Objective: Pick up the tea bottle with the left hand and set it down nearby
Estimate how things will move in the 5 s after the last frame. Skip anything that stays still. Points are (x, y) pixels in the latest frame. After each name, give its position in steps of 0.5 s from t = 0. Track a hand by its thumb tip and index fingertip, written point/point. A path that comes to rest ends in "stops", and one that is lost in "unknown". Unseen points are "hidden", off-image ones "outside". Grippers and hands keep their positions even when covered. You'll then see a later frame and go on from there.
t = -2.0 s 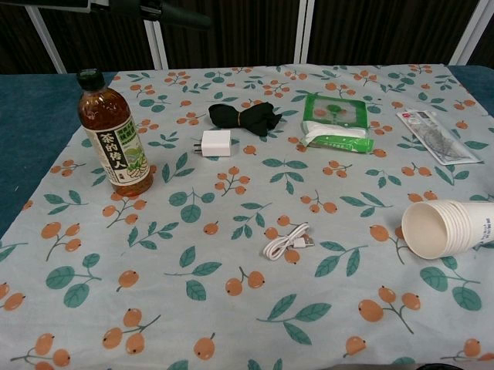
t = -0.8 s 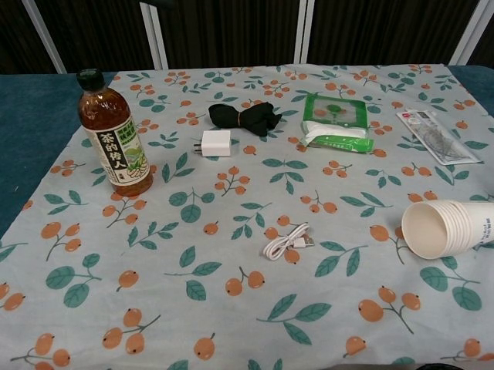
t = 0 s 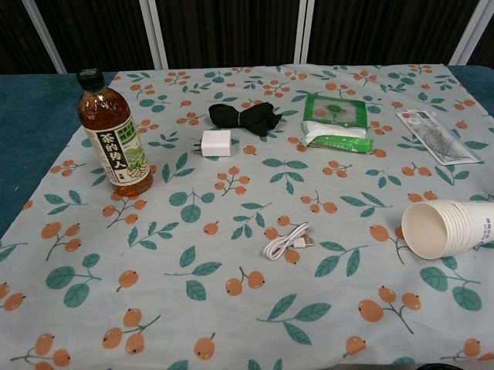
tea bottle with dark green cap: (115, 135) (115, 135) (115, 135) (115, 135) (119, 135) (120, 106) (128, 43) (144, 46) (161, 14) hidden (115, 6)
left robot hand: outside (17, 110)/(32, 42) (62, 134)/(82, 75) (108, 148)/(126, 91) (129, 147)/(149, 111) (134, 119)/(154, 96) (145, 67)/(165, 32) (123, 76)/(173, 23) (174, 2)/(185, 0) outside (116, 0)/(147, 0)

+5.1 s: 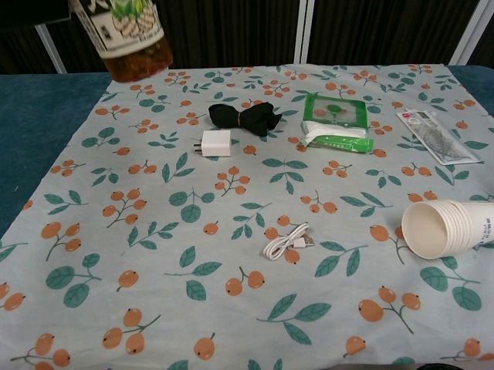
tea bottle with dark green cap: (115, 6) (147, 64) (188, 40) (176, 1) (136, 29) (153, 89) (169, 127) (174, 138) stops
left robot hand: (116, 0)/(147, 0) (163, 84)/(187, 56) (193, 50)/(208, 35) (167, 0)/(194, 0) (140, 27)/(172, 20) (167, 93)/(192, 74) (185, 139)/(201, 113) (189, 161)/(201, 114) (165, 165)/(178, 101) (89, 134)/(107, 55) outside

